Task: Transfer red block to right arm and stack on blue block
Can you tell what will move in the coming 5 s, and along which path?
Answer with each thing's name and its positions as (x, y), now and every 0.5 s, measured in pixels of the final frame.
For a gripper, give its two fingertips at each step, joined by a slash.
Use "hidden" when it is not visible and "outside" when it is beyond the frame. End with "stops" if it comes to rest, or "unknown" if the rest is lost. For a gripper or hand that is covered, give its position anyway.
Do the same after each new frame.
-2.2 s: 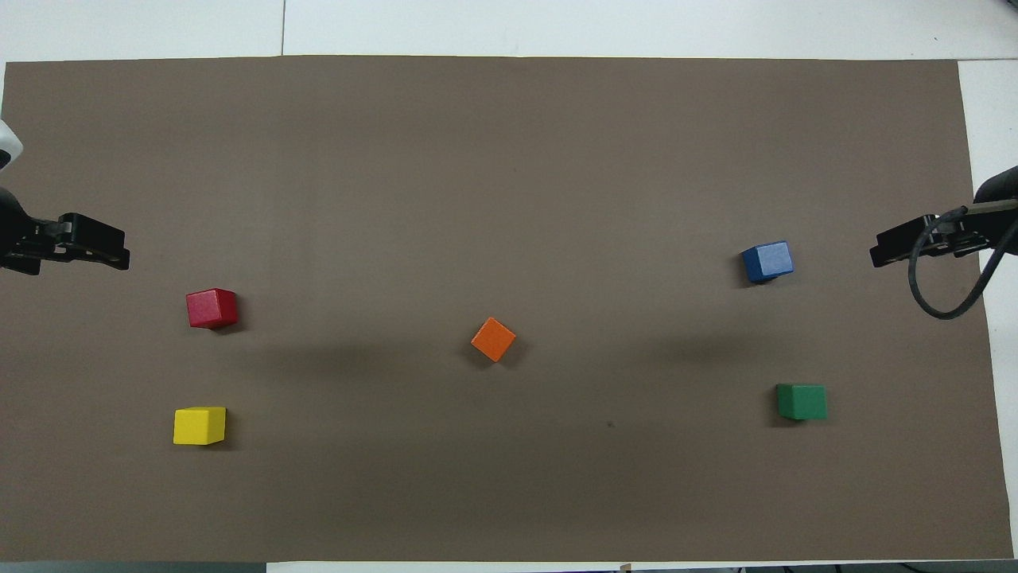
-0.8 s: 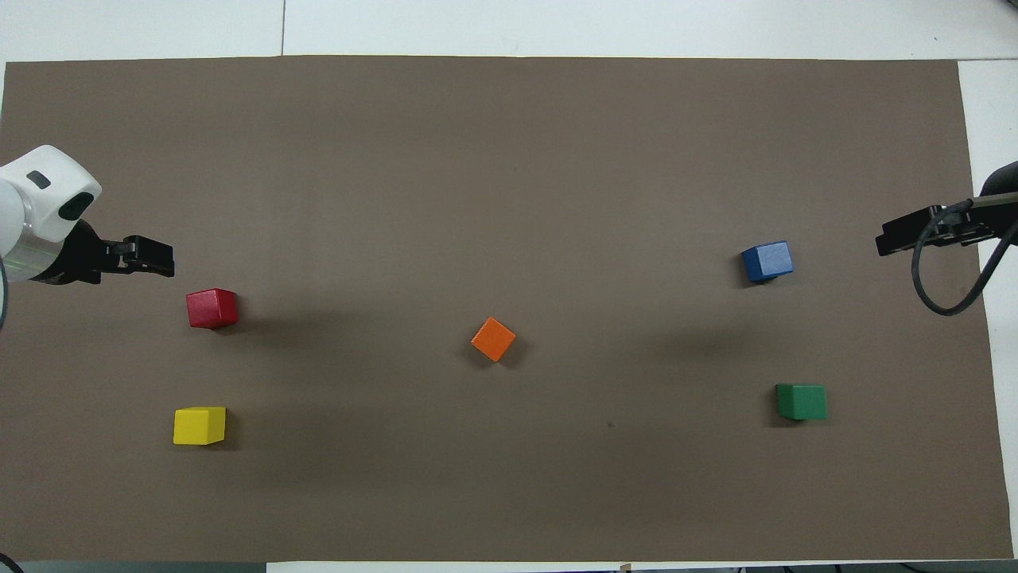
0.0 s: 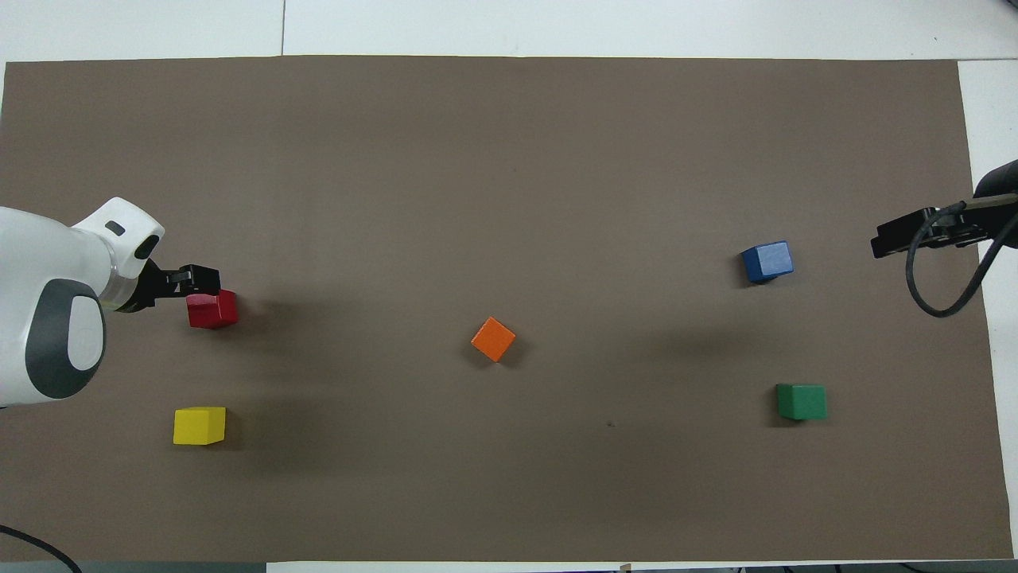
red block: (212, 309) (212, 309) (212, 309) (226, 293) (242, 275) (284, 269) (342, 255) (436, 248) (489, 260) (523, 272) (533, 280)
robot's left gripper: (211, 285)/(151, 296) (223, 298)/(166, 313) (230, 303)/(180, 318) (228, 301)/(198, 316) (257, 255)/(236, 287) (295, 248)/(285, 292) (344, 226)/(344, 273) (446, 221)/(454, 266) (487, 226)/(501, 270) (529, 247)/(542, 292) (539, 254)/(550, 299)
robot's right gripper: (956, 238)/(880, 247) (955, 239)/(879, 249) (954, 241)/(877, 250) (925, 238)/(853, 246) (761, 243)/(730, 241) (678, 267)/(684, 261) (645, 282)/(685, 269) (619, 273)/(665, 257) (583, 274)/(626, 257) (544, 276)/(582, 258) (520, 279)/(553, 259)

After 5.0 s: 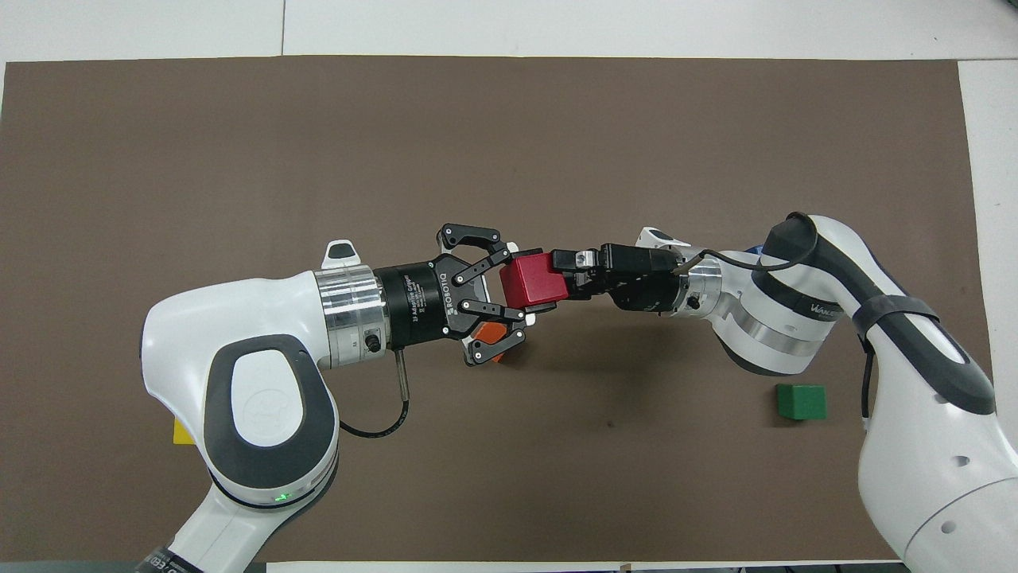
red block: (533, 280) (533, 280) (528, 279) (524, 276) (522, 268) (537, 254) (605, 242) (706, 239) (794, 236) (818, 212) (793, 219)
robot's left gripper: (539, 254)/(550, 299) (538, 254)/(550, 299) (531, 254)/(543, 298) (529, 252)/(541, 296) (485, 217)/(506, 296) (335, 208)/(345, 286) (237, 244)/(223, 315) (190, 291)/(131, 313) (153, 296)/(85, 288) (112, 314)/(36, 301) (133, 320)/(59, 303)
robot's right gripper: (520, 279)/(553, 259) (517, 276)/(546, 258) (517, 267)/(535, 256) (515, 265)/(533, 253) (516, 257)/(531, 245) (530, 238)/(540, 221) (597, 234)/(591, 215) (728, 224)/(705, 214) (817, 214)/(780, 216) (839, 178)/(798, 185) (806, 196)/(769, 203)

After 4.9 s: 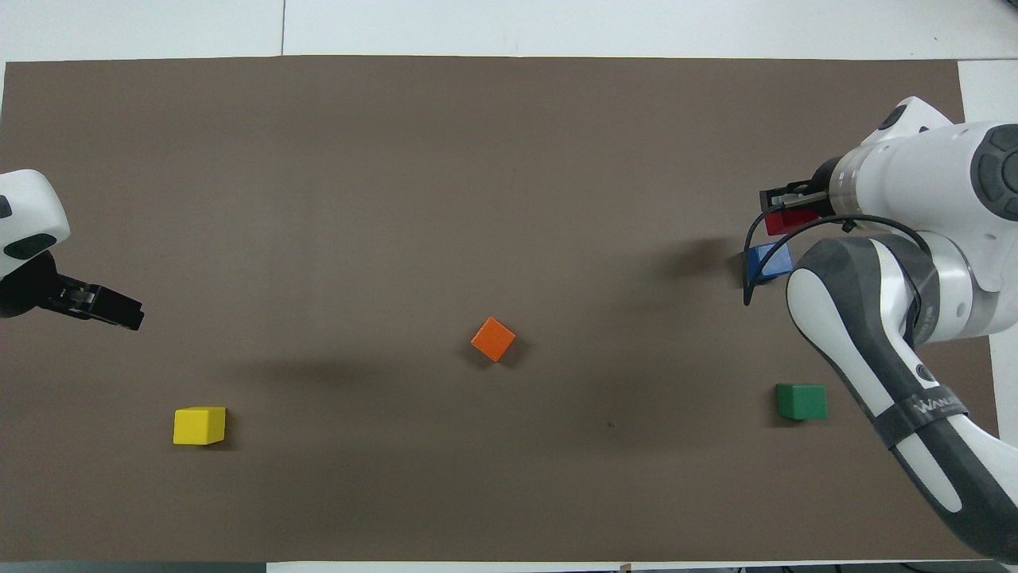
red block: (794, 215) (791, 237) (792, 245) (793, 247) (788, 250) stops
robot's left gripper: (131, 318)/(57, 302) (126, 320)/(51, 305) (129, 284)/(53, 267) (134, 277)/(59, 260) (133, 266)/(56, 248) (124, 262)/(46, 245) (117, 262)/(39, 246) stops
robot's right gripper: (809, 189)/(771, 196) (803, 220)/(766, 226) (811, 220)/(775, 225) (806, 222)/(771, 228) (801, 225)/(766, 232) (798, 232)/(764, 240) (797, 232)/(763, 240) (797, 232)/(763, 240) (798, 233)/(762, 240) (813, 231)/(754, 244) (813, 235)/(754, 242)

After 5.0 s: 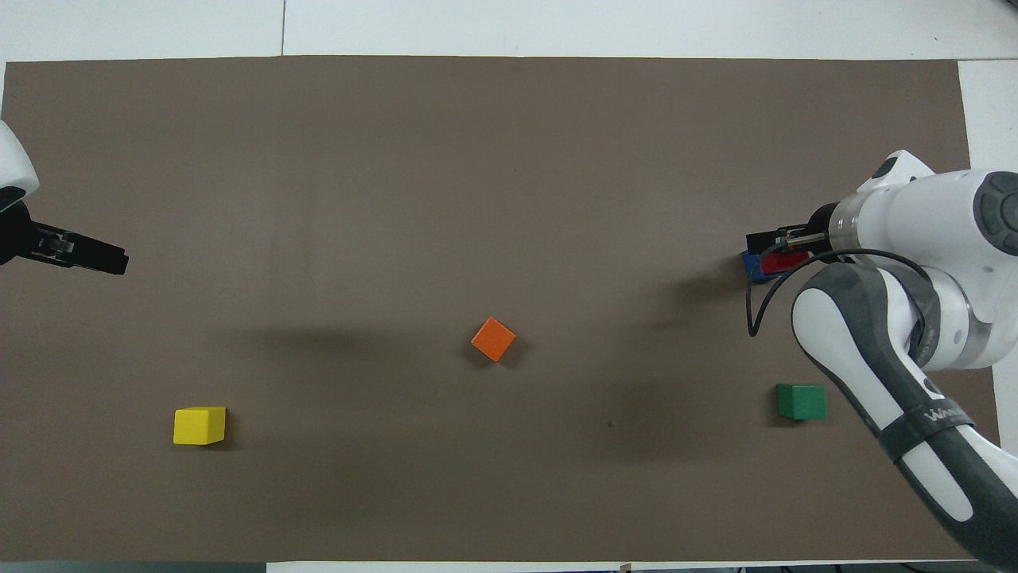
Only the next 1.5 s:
robot's right gripper: (812, 235)/(754, 243) (848, 241)/(783, 245) (951, 259)/(870, 266) (965, 258)/(882, 264)

